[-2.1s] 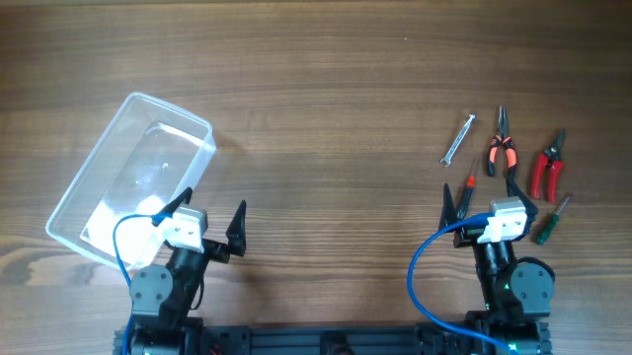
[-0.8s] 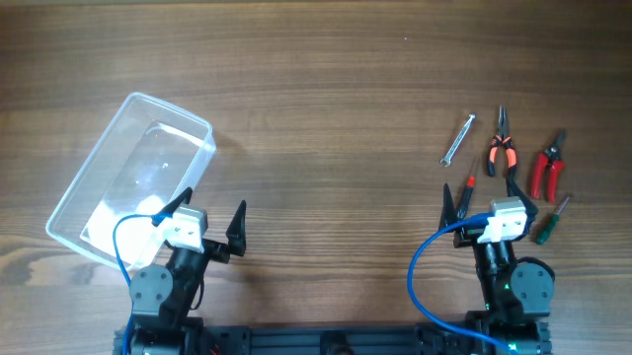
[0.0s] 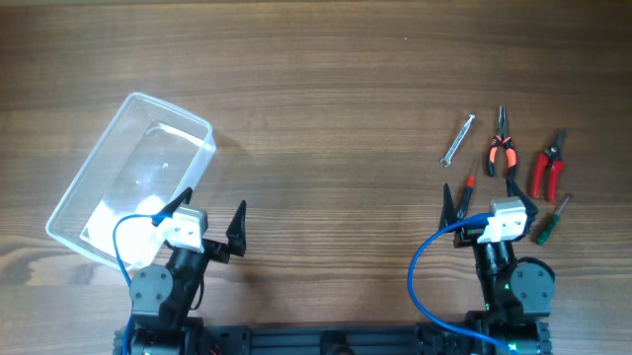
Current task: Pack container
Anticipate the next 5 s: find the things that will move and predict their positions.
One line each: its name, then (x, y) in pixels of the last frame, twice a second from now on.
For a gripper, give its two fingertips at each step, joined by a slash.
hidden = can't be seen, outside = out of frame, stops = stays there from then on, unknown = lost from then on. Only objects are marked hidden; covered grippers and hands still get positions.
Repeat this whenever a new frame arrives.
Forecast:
robot's left gripper: (192, 189)/(242, 201) (192, 189)/(242, 201) (192, 189)/(242, 201) (192, 189)/(242, 201) (192, 189)/(242, 201) (193, 191)/(240, 198) (173, 173)/(223, 163) (117, 199)/(166, 163) (75, 248)/(100, 191) (80, 268)/(103, 216) (94, 270)/(118, 223)
robot's right gripper: (447, 185)/(503, 177) (447, 185)/(503, 177) (447, 185)/(503, 177) (447, 185)/(503, 177) (447, 185)/(503, 177) (447, 182)/(495, 179) (428, 168)/(471, 165) (425, 152)/(471, 155) (439, 148)/(490, 151) (438, 146)/(488, 147) (436, 146)/(486, 146)

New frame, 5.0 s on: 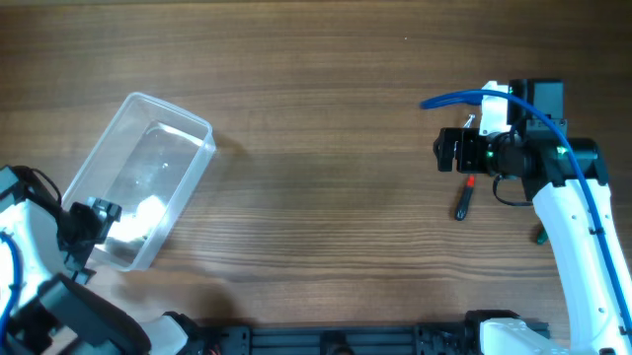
clear plastic container: (134, 180) (137, 176) (141, 171) (142, 162) (164, 136) (265, 123) (319, 153) (327, 164) stops
robot's left gripper: (94, 270)/(118, 223) (99, 257)/(114, 229) (105, 247)/(108, 241) (109, 238)/(109, 238) (121, 209)/(121, 209) (197, 153)/(197, 152) (249, 137)/(249, 137) (249, 156)/(250, 156) (248, 161)/(249, 161) (248, 167)/(251, 167) (233, 166)/(265, 168)
robot's right gripper: (436, 146)/(486, 146) (436, 146)/(486, 146) (436, 144)/(486, 144) (436, 141)/(486, 140) (456, 126)/(510, 135) (515, 98)/(568, 124) (524, 103)/(576, 131) (522, 107)/(575, 134) (518, 110)/(571, 135) stops

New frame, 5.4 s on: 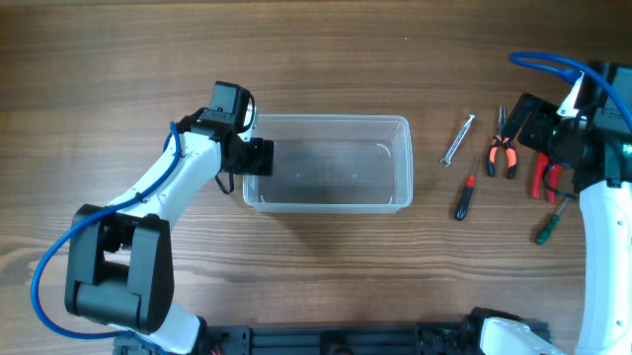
small silver wrench: (457, 140) (457, 140) (457, 140) (457, 140) (457, 140) (457, 140) (457, 140) (457, 140) (458, 141) (458, 141) (474, 112)
robot's left gripper: (231, 161)/(269, 163) (231, 161)/(269, 163) (219, 157)/(260, 160) (168, 133)/(224, 128) (98, 178)/(150, 148) (108, 178)/(158, 150) stops
robot's right gripper: (513, 115)/(567, 138) (513, 115)/(567, 138) (513, 115)/(567, 138) (513, 122)/(538, 130) (500, 118)/(527, 129) (474, 125)/(503, 136) (443, 132)/(470, 143) (448, 127)/(464, 134) (458, 131)/(462, 133) (460, 132)/(462, 133) (471, 90)/(474, 91)

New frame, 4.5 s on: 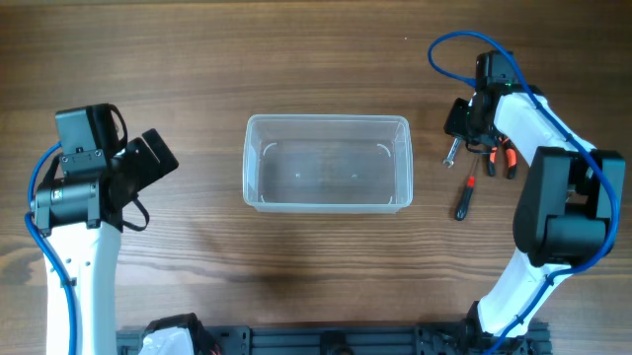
small silver wrench: (458, 141) (474, 112) hidden hidden (346, 171) stops
robot's left gripper: (111, 178)/(161, 150) (111, 178)/(161, 150) (111, 178)/(161, 150) (111, 178)/(161, 150) (112, 181)/(161, 153) (114, 186)/(164, 158) (114, 188)/(164, 160) (115, 191)/(165, 163) (116, 193)/(165, 165) stops
robot's right gripper: (460, 132)/(462, 133) (471, 90)/(474, 91) (358, 130)/(360, 127) (337, 170)/(337, 167) (330, 184)/(344, 152) (453, 66)/(513, 70) (471, 130)/(517, 149) (455, 145)/(497, 162) (465, 144)/(494, 158) (481, 150)/(484, 152) (481, 150)/(484, 151)

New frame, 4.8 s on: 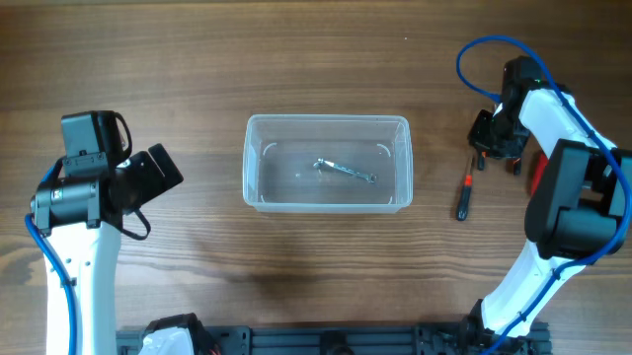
orange and black pliers: (500, 141) (500, 128) (393, 131) (332, 143) (337, 153) stops
robot's right gripper: (481, 150)/(484, 152) (481, 138)/(484, 139) (371, 118)/(374, 115) (343, 163)/(344, 160) (336, 177)/(343, 156) (337, 145)/(367, 120) (502, 118)/(555, 151) (468, 162)/(511, 193) (451, 180)/(490, 208) (445, 188)/(487, 208) (451, 197)/(481, 208)

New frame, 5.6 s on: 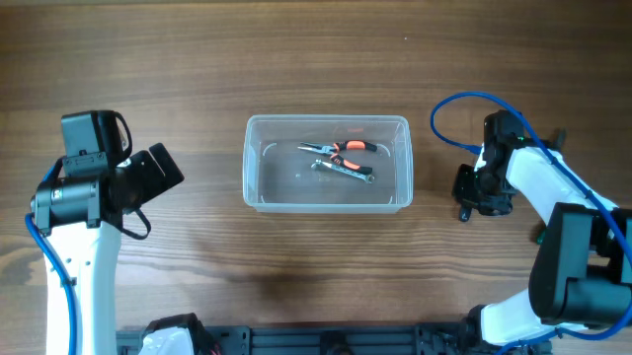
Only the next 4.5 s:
red and black screwdriver: (468, 193) (473, 175) (403, 148) (322, 161) (298, 187) (296, 193) stops
robot's right gripper: (463, 202)/(469, 204) (462, 200)/(468, 203) (409, 116)/(416, 112) (313, 165)/(314, 158) (308, 196)/(311, 185) (299, 168)/(326, 139) (499, 79)/(555, 101) (522, 121)/(568, 148) (497, 155)/(540, 178) (507, 152)/(551, 171)

